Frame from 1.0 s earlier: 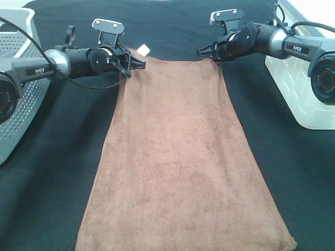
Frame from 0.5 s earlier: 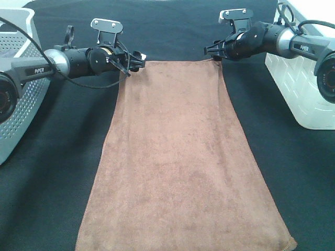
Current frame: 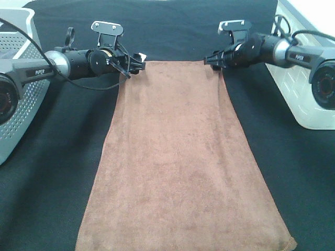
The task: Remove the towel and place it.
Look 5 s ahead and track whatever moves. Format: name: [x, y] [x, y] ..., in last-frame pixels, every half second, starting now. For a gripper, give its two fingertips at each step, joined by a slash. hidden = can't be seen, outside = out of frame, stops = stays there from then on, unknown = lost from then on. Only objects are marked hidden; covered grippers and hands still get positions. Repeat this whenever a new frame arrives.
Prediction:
left gripper: [121, 61]/[138, 66] [121, 64]/[138, 68] [121, 70]/[138, 74] [121, 45]/[135, 51] [88, 23]/[116, 30] [47, 0]/[68, 9] outside outside outside outside outside
right gripper: [215, 68]/[219, 70] [215, 72]/[218, 73] [215, 72]/[218, 73] [216, 43]/[223, 43] outside outside outside outside outside outside outside

